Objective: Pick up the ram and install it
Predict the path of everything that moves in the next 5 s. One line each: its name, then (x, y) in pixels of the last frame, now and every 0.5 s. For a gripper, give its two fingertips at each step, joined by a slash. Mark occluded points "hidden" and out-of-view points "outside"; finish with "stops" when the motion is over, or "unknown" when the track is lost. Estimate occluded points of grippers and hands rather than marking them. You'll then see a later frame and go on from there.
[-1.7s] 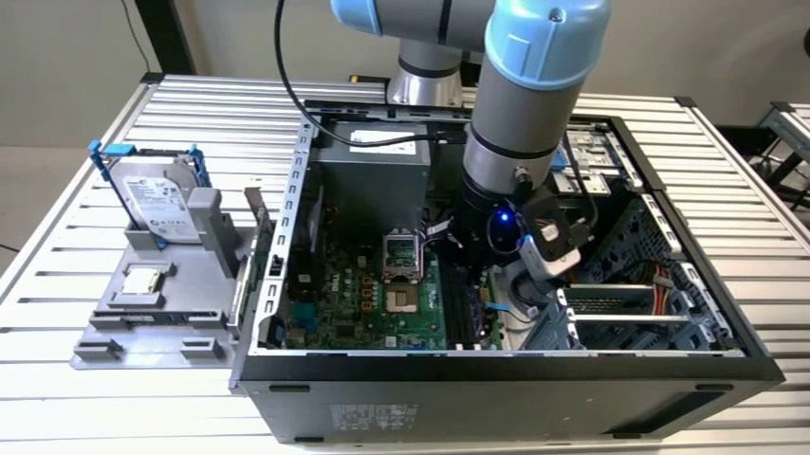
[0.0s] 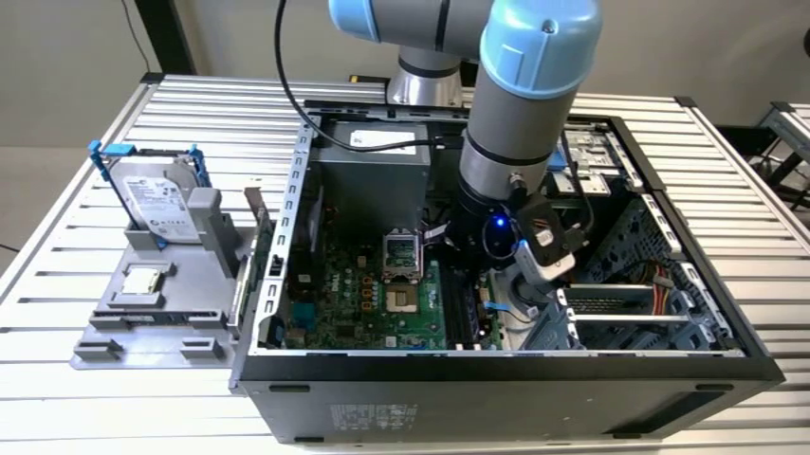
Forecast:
gripper: (466, 282)/(466, 282) (501, 276)/(434, 276) (502, 274)/(434, 274) (505, 266)/(436, 266) (509, 257)/(438, 256) (471, 263)/(471, 263) (471, 263)/(471, 263) (471, 263)/(471, 263) (471, 263)/(471, 263) (471, 259)/(471, 259) (470, 255)/(470, 255)

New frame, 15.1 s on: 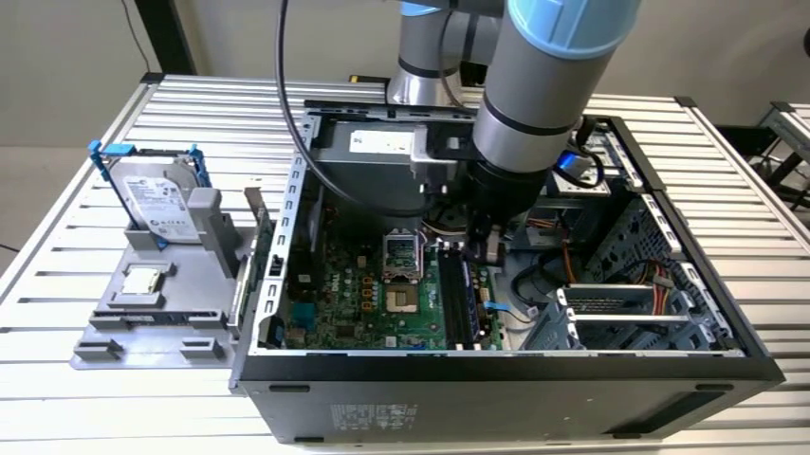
gripper: (469, 257)/(469, 257) (469, 258)/(469, 258) (469, 259)/(469, 259) (471, 262)/(471, 262) (470, 268)/(470, 268) (471, 272)/(471, 272) (472, 276)/(472, 276) (472, 278)/(472, 278) (470, 282)/(470, 282) stops

